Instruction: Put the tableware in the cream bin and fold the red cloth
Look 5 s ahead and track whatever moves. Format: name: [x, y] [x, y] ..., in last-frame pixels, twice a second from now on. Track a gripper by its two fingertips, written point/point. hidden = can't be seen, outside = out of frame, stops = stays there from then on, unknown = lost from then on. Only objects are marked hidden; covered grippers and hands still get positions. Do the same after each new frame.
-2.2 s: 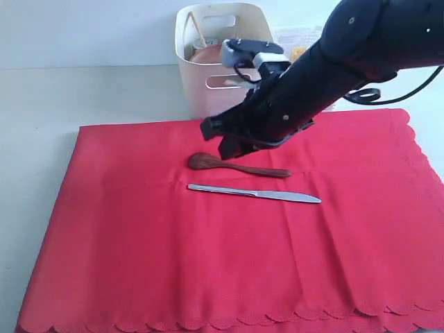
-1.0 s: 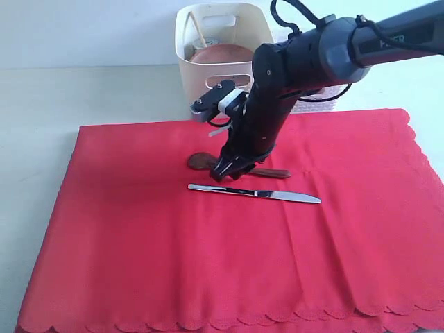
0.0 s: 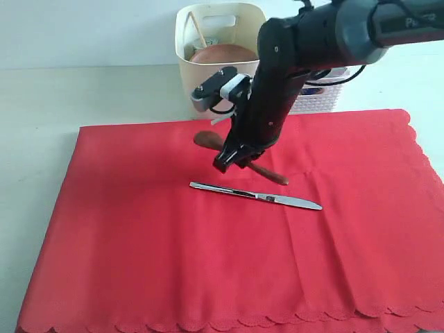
brown wooden spoon: [239, 158] [211, 53] [222, 28] [228, 10] [213, 35] [201, 56] stops
silver table knife: [256, 196] [256, 196] [256, 196] [256, 196] [256, 196] [256, 196] [256, 196] [256, 196] [256, 196] [256, 200] [253, 173]
robot's right gripper: [239, 167]/[243, 163] [213, 66]/[219, 61] outside outside [208, 8]/outside [210, 11]/outside [223, 99]/[250, 84] [219, 194]/[241, 171] [236, 212]/[254, 189] [244, 199]/[248, 194] [239, 171]/[244, 166]

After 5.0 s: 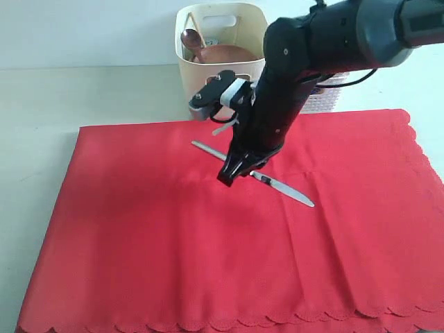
silver table knife: [253, 173] [226, 94] [231, 27] [239, 11] [241, 9] [223, 50] [217, 60] stops
robot's right gripper: [239, 171]/[244, 166] [218, 95]/[223, 89] outside outside outside outside outside [306, 17]/[308, 16] [348, 90]/[349, 90] [352, 112]/[352, 112] [347, 108]/[348, 108]

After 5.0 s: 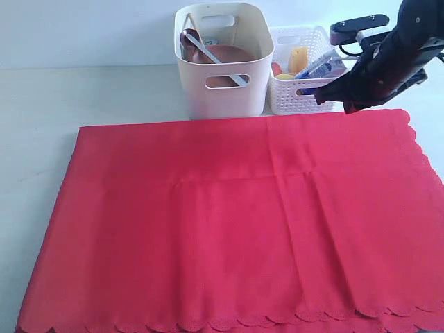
red scalloped cloth: [239, 223] [239, 223] [239, 223] [240, 223] [210, 227] [182, 229] [177, 223] [185, 217] [238, 207] [266, 218] [275, 228]
robot's left gripper: outside outside [59, 190]/[95, 185] [86, 191]/[93, 190] [69, 198]/[70, 198] outside outside [64, 92]/[65, 92] [211, 53]/[213, 53] [339, 102]/[341, 102] [352, 136]/[393, 152]
robot's right gripper: [347, 108]/[348, 108] [303, 125]/[303, 125] [272, 162]/[272, 162] [291, 165]/[291, 165] [289, 162]/[289, 162] [254, 175]/[255, 175] [220, 208]/[220, 208] [218, 185]/[218, 185] [358, 6]/[359, 6] outside outside

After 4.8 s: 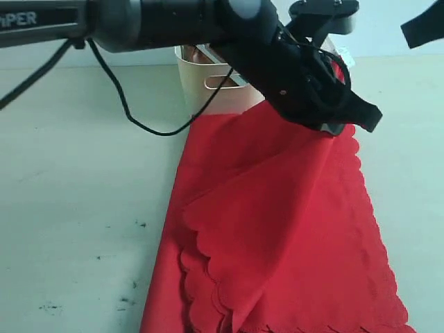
red scalloped cloth: [275, 228] [275, 229] [276, 230] [277, 230] [277, 230] [277, 229] [277, 229] [320, 228] [373, 228] [394, 227] [418, 226]
robot's left gripper: [363, 132]/[368, 134] [313, 131]/[367, 159] [242, 176]/[243, 176] [267, 232]/[268, 232] [403, 277]/[405, 280] [238, 157]/[239, 159] [69, 126]/[70, 127] [46, 134]/[48, 135] [47, 131]/[49, 132] stops
robot's right gripper: outside outside outside [441, 3]/[442, 3] outside [340, 82]/[340, 81] [284, 196]/[284, 196] [329, 214]/[330, 214] [380, 160]/[381, 160] [338, 201]/[339, 201] [409, 197]/[409, 197]

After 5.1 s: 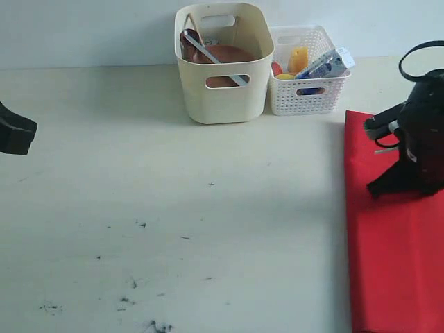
red scalloped cloth: [423, 225] [421, 222] [409, 207] [411, 185] [411, 168] [411, 155] [411, 134] [411, 133] [412, 132] [412, 127] [413, 124]
robot's left gripper: [48, 131]/[49, 131] [49, 134]/[51, 135] [49, 134]/[51, 135] [49, 135]/[51, 135] [49, 137]/[51, 138] [47, 141]/[48, 141] [46, 149]/[48, 149] [44, 150]/[46, 150] [44, 154]/[45, 155] [41, 173]/[42, 174] [37, 157]/[39, 158]
robot's right gripper: [424, 193]/[424, 192] outside [420, 208]/[420, 208] [406, 176]/[406, 176] outside outside outside outside outside outside outside

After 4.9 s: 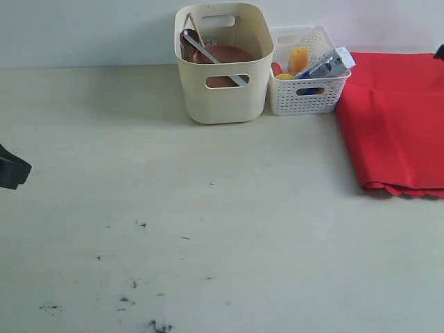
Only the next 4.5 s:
robot's left gripper: [40, 174]/[42, 175] outside outside outside outside outside outside outside outside outside

